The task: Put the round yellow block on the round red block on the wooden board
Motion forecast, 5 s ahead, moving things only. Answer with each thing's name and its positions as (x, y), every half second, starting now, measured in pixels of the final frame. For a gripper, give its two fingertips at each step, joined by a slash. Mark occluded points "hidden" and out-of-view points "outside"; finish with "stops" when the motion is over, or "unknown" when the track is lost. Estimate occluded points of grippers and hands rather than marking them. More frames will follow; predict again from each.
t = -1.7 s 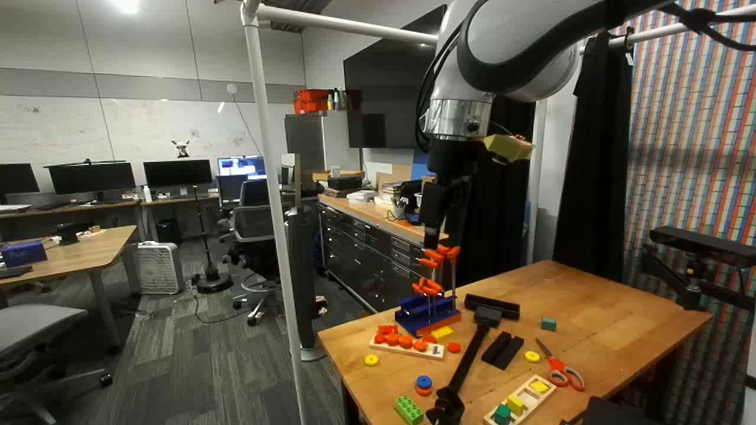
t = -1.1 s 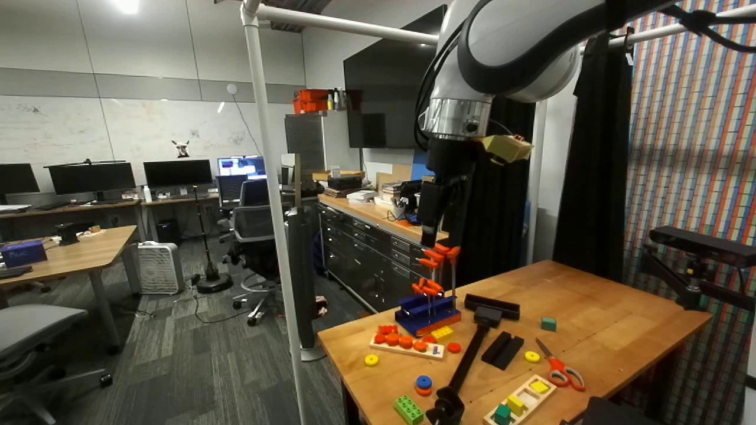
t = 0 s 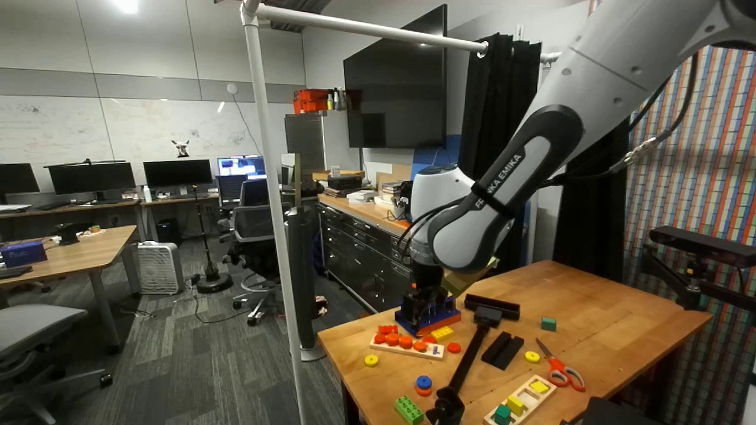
gripper: (438, 308)/(415, 328) (429, 331)/(405, 350) (417, 345)/(392, 363) (401, 349)/(372, 362) (390, 348)/(361, 358) (390, 354)/(361, 364) (383, 355)/(355, 364) (380, 355)/(353, 364) (382, 355)/(354, 364) stops

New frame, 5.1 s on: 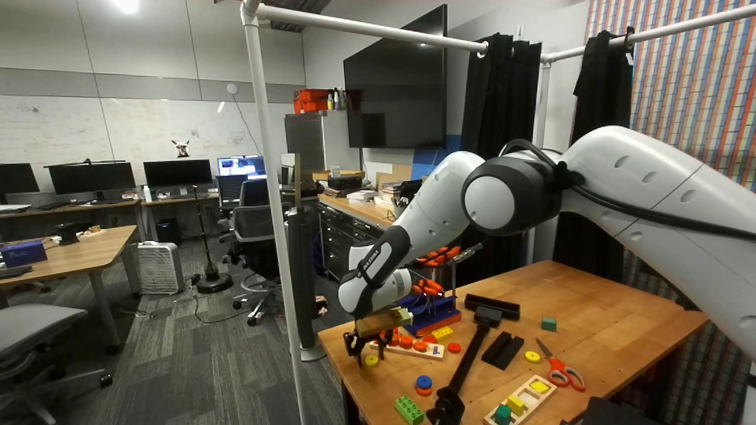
round yellow block: (371, 360) (370, 359) (373, 347) (371, 326) (373, 319) (378, 320) stops
gripper: (381, 357)/(361, 363) (375, 357)/(363, 361) (379, 345)/(367, 349) (377, 322)/(365, 326) (378, 316)/(366, 319) (384, 319)/(372, 322) stops

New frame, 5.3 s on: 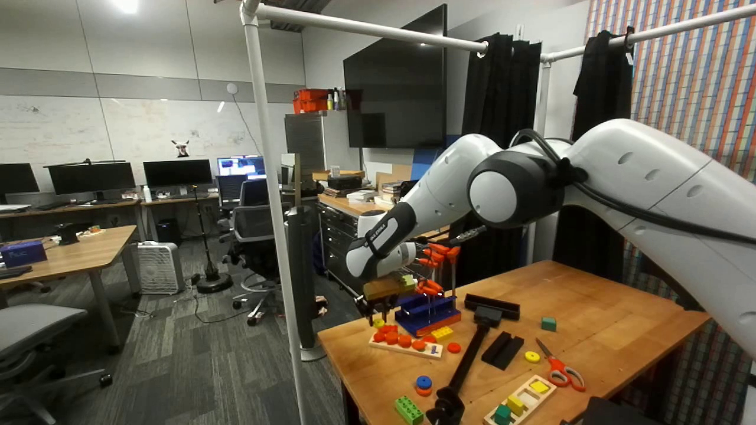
gripper: (384, 320)/(373, 324) (382, 319)/(371, 322) (387, 319)/(376, 322) (389, 319)/(378, 322) (389, 319)/(378, 322) (388, 318)/(376, 322) (392, 326)/(380, 330) (401, 324)/(376, 332) (394, 308)/(368, 316) (390, 268)/(363, 276) (403, 241)/(376, 251)

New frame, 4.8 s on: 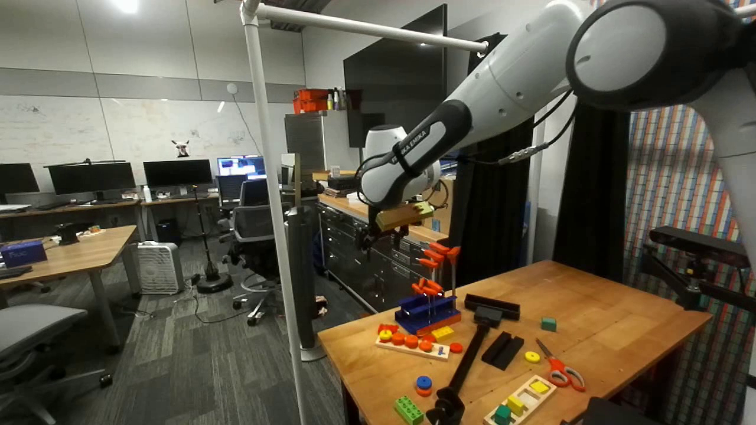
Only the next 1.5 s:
gripper: (395, 249)/(369, 258) (419, 235)/(390, 245) (463, 235)/(434, 245) (500, 232)/(472, 242)

